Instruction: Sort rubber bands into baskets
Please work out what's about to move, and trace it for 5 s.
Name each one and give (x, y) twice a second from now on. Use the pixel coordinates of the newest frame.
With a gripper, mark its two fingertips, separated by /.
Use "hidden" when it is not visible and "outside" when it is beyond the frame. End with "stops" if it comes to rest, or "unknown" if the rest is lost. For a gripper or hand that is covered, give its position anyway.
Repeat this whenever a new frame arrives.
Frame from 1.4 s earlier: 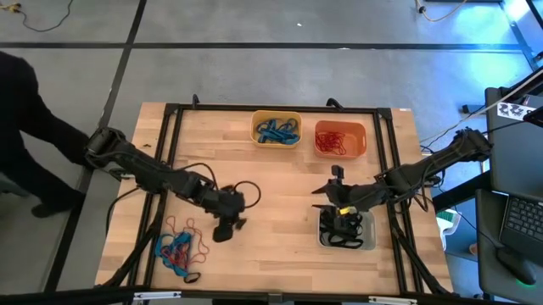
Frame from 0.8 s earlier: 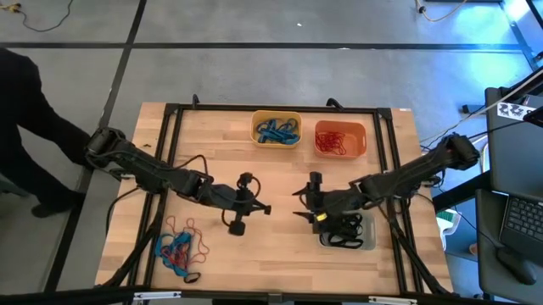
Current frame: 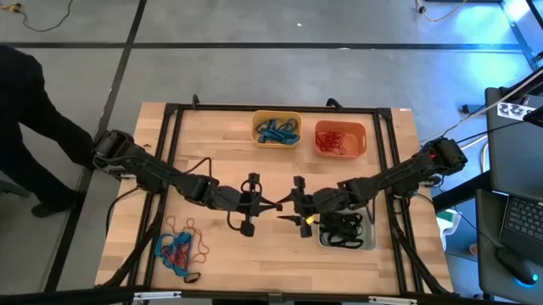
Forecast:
black rubber band: (279, 207) (282, 207) (285, 207) (306, 214) hidden hidden (336, 227) stops
robot's left gripper: (277, 206)/(277, 206) (277, 205)/(277, 206) (277, 203)/(276, 211) (268, 208)/(266, 218) (266, 208)/(265, 218) (266, 208)/(265, 218) (253, 211)/(252, 220) (227, 225)/(224, 234) (211, 230)/(208, 239) (203, 232)/(200, 240) (202, 235)/(200, 238)
robot's right gripper: (277, 216)/(276, 203) (277, 211)/(276, 209) (277, 210)/(276, 209) (303, 215)/(303, 215) (332, 219)/(332, 219) (336, 224)/(338, 216) (321, 218)/(321, 207) (290, 213)/(287, 201) (287, 216)/(284, 204) (286, 211)/(284, 199) (286, 211)/(284, 199)

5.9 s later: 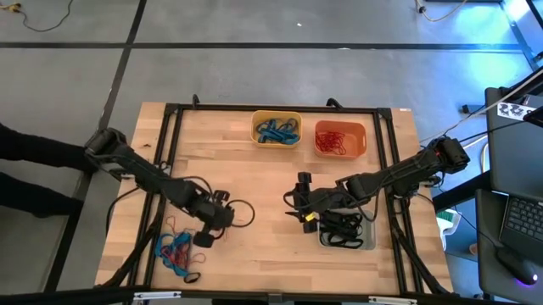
thin red rubber band: (221, 234) (244, 210) (260, 195) (264, 192) (265, 191) (272, 182) (305, 156) (326, 141) stops
robot's left gripper: (224, 227)/(223, 227) (249, 199)/(249, 200) (262, 187)/(262, 187) (265, 187)/(265, 187) (268, 188)/(268, 192) (266, 185)/(265, 194) (265, 185)/(265, 194) (265, 185)/(264, 194) (264, 187)/(264, 197) (260, 205)/(259, 214) (234, 230)/(231, 239)
robot's right gripper: (285, 212)/(284, 196) (282, 201)/(282, 185) (266, 198)/(268, 183) (262, 195)/(263, 186) (262, 193)/(262, 192) (272, 181)/(272, 181) (304, 153)/(304, 153) (331, 134)/(331, 134) (334, 135)/(335, 134) (323, 142)/(331, 135) (305, 145)/(312, 136)

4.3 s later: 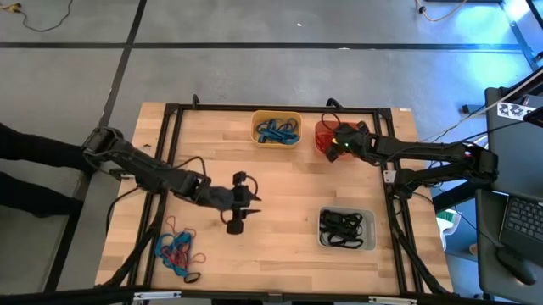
robot's left gripper: (261, 200)/(261, 210) (248, 219)/(246, 229) (218, 237)/(216, 246) (206, 247)/(203, 256) (203, 248)/(201, 256) (205, 251)/(205, 251) (214, 243)/(214, 243) (207, 250)/(207, 256) (207, 255)/(204, 261) (209, 256)/(209, 256) (231, 243)/(231, 243)
robot's right gripper: (331, 138)/(338, 133) (310, 146)/(317, 137) (303, 145)/(310, 135) (300, 150)/(306, 140) (300, 150)/(306, 140) (300, 150)/(306, 140) (300, 150)/(307, 140) (300, 150)/(307, 140) (301, 151)/(307, 141) (301, 150)/(307, 141) (296, 156)/(302, 145)

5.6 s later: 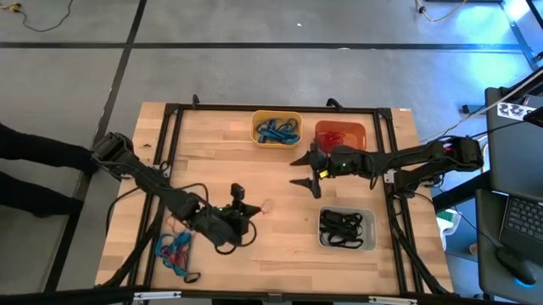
thin red rubber band: (266, 207) (270, 209) (272, 205) (271, 205) (271, 206) (269, 206) (270, 208) (287, 185) (303, 165) (317, 146) (325, 140)
robot's left gripper: (259, 210)/(259, 210) (269, 200)/(269, 200) (269, 201)/(269, 201) (269, 201)/(269, 201) (269, 201)/(269, 201) (270, 203)/(270, 204) (270, 202)/(270, 211) (265, 208)/(265, 217) (261, 205)/(261, 214) stops
robot's right gripper: (290, 181)/(290, 165) (280, 198)/(278, 181) (269, 214)/(264, 198) (270, 221)/(263, 207) (266, 213)/(265, 210) (265, 210)/(265, 210) (266, 208)/(265, 208) (283, 180)/(283, 180) (317, 148)/(317, 147) (335, 132)/(335, 131) (338, 140)/(341, 136)

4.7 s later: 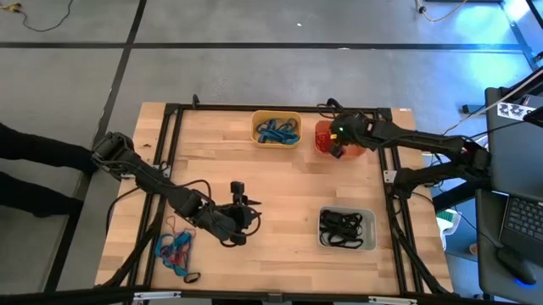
robot's left gripper: (261, 203)/(261, 212) (261, 203)/(262, 211) (260, 208)/(260, 217) (235, 231)/(233, 239) (205, 221)/(205, 230) (193, 224)/(194, 232) (190, 225)/(191, 233) (192, 232)/(192, 233) (202, 229)/(202, 230) (220, 221)/(220, 221) (237, 217)/(237, 217)
robot's right gripper: (337, 133)/(337, 132) (337, 142)/(342, 135) (319, 155)/(324, 147) (303, 168)/(306, 159) (303, 168)/(307, 159) (303, 168)/(307, 159) (304, 167)/(307, 158) (303, 167)/(307, 158) (303, 167)/(307, 158) (300, 172)/(304, 160) (279, 195)/(279, 176)

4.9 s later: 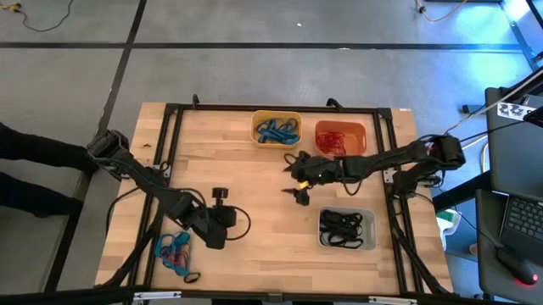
thin red rubber band: hidden (249, 220) (263, 210) (265, 206) (268, 203) (270, 200) (273, 202) (290, 186) (314, 156) (324, 143) (326, 143)
robot's left gripper: (235, 217)/(235, 217) (250, 213)/(250, 213) (266, 204)/(266, 204) (273, 193)/(273, 194) (273, 191)/(273, 192) (273, 191)/(273, 191) (271, 191)/(272, 198) (248, 192)/(248, 203) (234, 199)/(235, 209) stops
robot's right gripper: (282, 189)/(284, 171) (273, 207)/(270, 188) (272, 211)/(268, 191) (272, 216)/(267, 197) (272, 214)/(268, 200) (269, 201)/(268, 200) (269, 197)/(269, 197) (288, 180)/(288, 180) (328, 140)/(329, 139) (337, 130)/(337, 129) (334, 143)/(340, 136)

